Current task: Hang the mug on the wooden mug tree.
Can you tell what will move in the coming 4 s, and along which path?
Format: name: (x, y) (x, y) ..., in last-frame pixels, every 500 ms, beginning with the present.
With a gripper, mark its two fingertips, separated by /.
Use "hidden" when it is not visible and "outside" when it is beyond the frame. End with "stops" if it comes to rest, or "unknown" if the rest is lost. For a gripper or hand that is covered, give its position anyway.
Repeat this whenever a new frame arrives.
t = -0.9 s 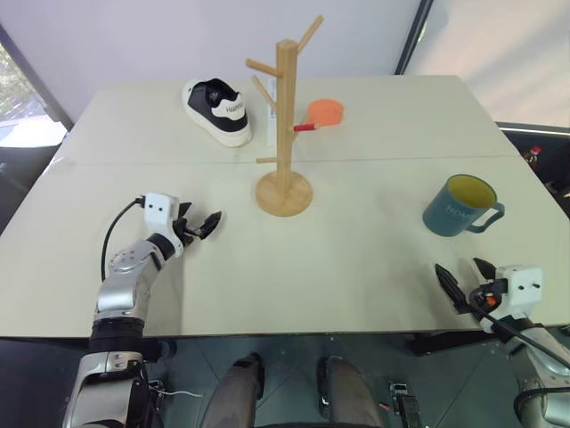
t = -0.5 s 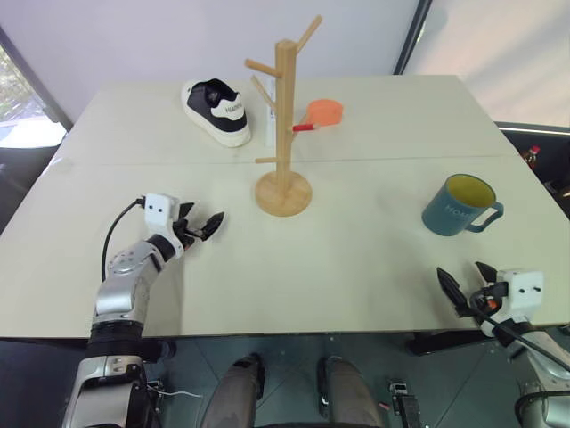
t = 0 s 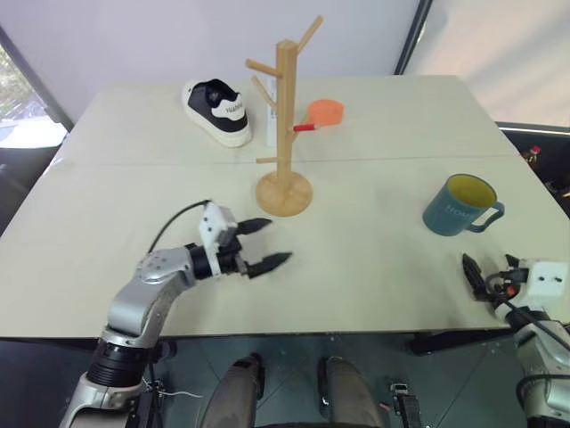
teal mug with yellow interior: (460, 205) (460, 205) (457, 207) (441, 210) (321, 190) (311, 166) (295, 152) (286, 156) (299, 156)
left gripper: (273, 221)/(292, 253) (302, 227)/(320, 266) (304, 226)/(322, 266) (290, 219)/(309, 258) (226, 193)/(249, 220) (215, 186)/(237, 216) (216, 186)/(238, 216) (216, 183)/(239, 212) (213, 178)/(238, 207)
right gripper: (464, 253)/(506, 254) (470, 225)/(513, 227) (473, 216)/(497, 215) (463, 211)/(471, 207) (343, 160)/(347, 153) (330, 135)/(336, 129) (311, 121)/(316, 116) (294, 130)/(312, 111) (327, 124)/(349, 90)

